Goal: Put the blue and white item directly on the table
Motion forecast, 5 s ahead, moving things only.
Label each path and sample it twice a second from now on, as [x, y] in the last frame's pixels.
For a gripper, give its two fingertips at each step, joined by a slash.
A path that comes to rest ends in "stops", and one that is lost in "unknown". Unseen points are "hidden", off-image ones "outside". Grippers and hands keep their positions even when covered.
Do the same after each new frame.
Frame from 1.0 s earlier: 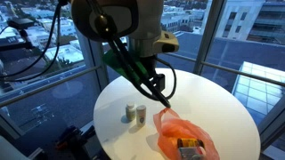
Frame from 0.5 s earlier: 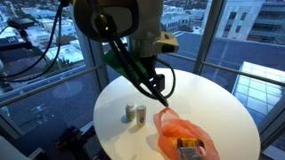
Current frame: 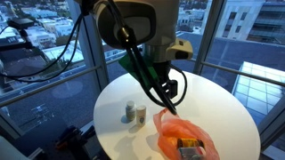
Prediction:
blue and white carton: [191, 154] [191, 154] [191, 154] [191, 154] [191, 154] [191, 154] [191, 154] [191, 154] [190, 151] [188, 147] [185, 140]
brown bottle with yellow label: [190, 144] [190, 144] [190, 144] [190, 144] [190, 144] [190, 144] [190, 144] [190, 144] [189, 140] [188, 137] [188, 136]
gripper: [166, 101]/[151, 88] [187, 123]/[172, 105] [196, 145]/[182, 123] [192, 150]/[180, 129] [194, 154]/[183, 132] [192, 157]/[181, 135] [194, 158]/[183, 137] [194, 158]/[183, 138] [195, 153]/[187, 141] [192, 150]/[186, 141] [189, 141]/[184, 132]

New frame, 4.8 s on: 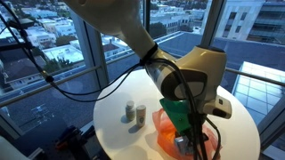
blue and white carton: [187, 144] [183, 134] [177, 120] [159, 120] [145, 127] [131, 133] [134, 135] [135, 135] stops
gripper: [190, 146]/[184, 136] [186, 134]/[181, 125] [179, 119]/[173, 111] [161, 118]/[156, 110] [143, 124]/[138, 116] [133, 131]/[127, 123] [133, 131]/[128, 124] [137, 133]/[132, 125] [139, 134]/[133, 124] [146, 131]/[134, 116] [153, 121]/[139, 106]

